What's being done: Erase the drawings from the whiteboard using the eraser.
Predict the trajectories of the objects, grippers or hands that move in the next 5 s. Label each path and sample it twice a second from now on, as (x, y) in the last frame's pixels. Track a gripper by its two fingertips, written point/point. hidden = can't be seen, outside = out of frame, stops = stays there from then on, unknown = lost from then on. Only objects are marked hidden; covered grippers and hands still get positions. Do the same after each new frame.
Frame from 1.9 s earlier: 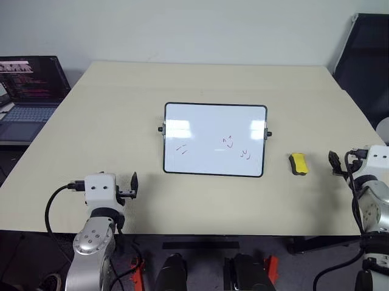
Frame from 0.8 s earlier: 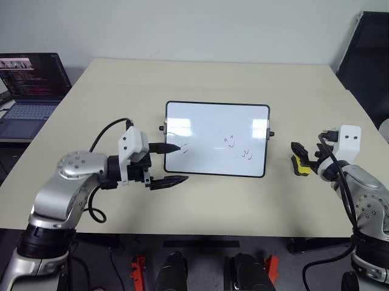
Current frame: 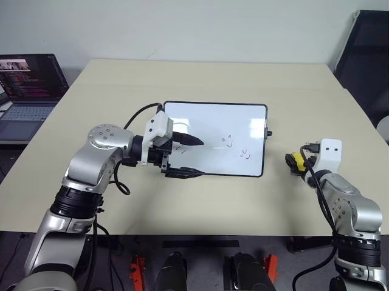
left gripper: (204, 144)/(205, 173) (199, 141)/(201, 171) (192, 143)/(196, 171) (193, 143)/(196, 171) (193, 142)/(197, 170) (193, 142)/(198, 170) (193, 142)/(198, 170) (193, 142)/(198, 170) (193, 142)/(198, 170) (194, 144)/(199, 173) (196, 146)/(200, 175)
right gripper: (286, 154)/(312, 156) (286, 156)/(311, 158) (286, 154)/(311, 155) (285, 154)/(309, 155) (285, 154)/(308, 155) (284, 151)/(307, 153) (285, 152)/(310, 154) (283, 153)/(308, 154) (282, 152)/(305, 153) stops

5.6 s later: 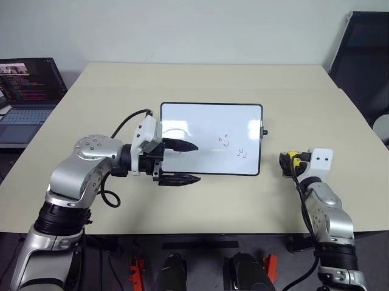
right gripper: (281, 153)/(303, 153) (284, 151)/(306, 154) (285, 150)/(308, 152) (288, 147)/(312, 147) (285, 149)/(309, 147) (287, 144)/(312, 141) (287, 152)/(311, 149) (285, 153)/(310, 149) (283, 155)/(308, 150) (285, 159)/(309, 156) (284, 152)/(309, 153)

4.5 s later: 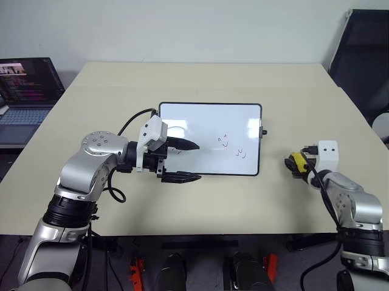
right gripper: (285, 159)/(309, 156) (284, 152)/(309, 153) (286, 156)/(310, 154) (283, 157)/(308, 151) (285, 157)/(309, 150) (287, 152)/(308, 147) (291, 151)/(305, 151) (293, 152)/(306, 153) (289, 155)/(302, 152) (281, 158)/(305, 153) (280, 161)/(303, 156)

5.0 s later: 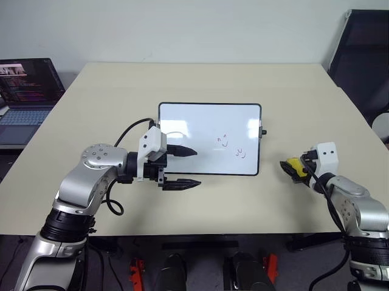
yellow and black eraser: (297, 169) (297, 169) (285, 155) (265, 155) (253, 154) (244, 159) (250, 158) (250, 169) (240, 168) (235, 140) (226, 152)
left gripper: (198, 153)/(201, 182) (198, 153)/(201, 182) (173, 155)/(186, 177) (176, 156)/(188, 179) (182, 155)/(192, 180) (187, 154)/(196, 181) (183, 157)/(193, 182) (172, 154)/(184, 177) (167, 153)/(182, 174) (170, 150)/(186, 171) (171, 148)/(188, 169)
right gripper: (280, 161)/(303, 156) (286, 161)/(300, 157) (272, 149)/(289, 144) (252, 151)/(267, 144) (242, 150)/(255, 144) (233, 156)/(244, 149) (240, 154)/(251, 147) (239, 167)/(248, 158) (227, 166)/(235, 157) (223, 137)/(232, 130) (215, 150)/(222, 141)

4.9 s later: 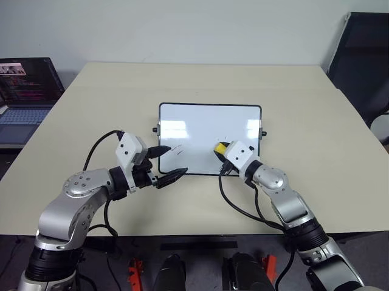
yellow and black eraser: (226, 152) (230, 150) (229, 142) (237, 148) (235, 165) (223, 169) (195, 163) (188, 154) (185, 147) hidden hidden
left gripper: (171, 148)/(188, 169) (172, 148)/(188, 169) (173, 151)/(189, 171) (173, 154)/(188, 175) (158, 160)/(175, 179) (138, 166)/(158, 182) (136, 163)/(156, 180) (137, 161)/(157, 178) (138, 161)/(158, 178) (139, 160)/(159, 178) (146, 158)/(165, 177)
right gripper: (214, 151)/(221, 142) (219, 148)/(227, 140) (218, 140)/(228, 132) (226, 145)/(236, 138) (223, 165)/(232, 155) (211, 170)/(217, 160) (183, 165)/(186, 154) (177, 158)/(180, 146) (175, 150)/(178, 140) (172, 151)/(175, 140) (180, 157)/(183, 147)

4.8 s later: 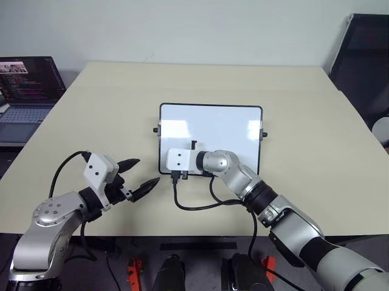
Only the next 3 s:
yellow and black eraser: hidden hidden (235, 136) (264, 149) (288, 160) (300, 164) (300, 164)
left gripper: (140, 160)/(160, 178) (155, 155)/(172, 176) (170, 150)/(184, 174) (200, 149)/(207, 177) (232, 153)/(232, 183) (238, 156)/(237, 186) (218, 149)/(223, 176)
right gripper: (170, 162)/(172, 152) (194, 150)/(199, 140) (218, 137)/(226, 128) (253, 146)/(265, 140) (279, 154)/(293, 151) (289, 154)/(307, 154) (286, 146)/(314, 149)

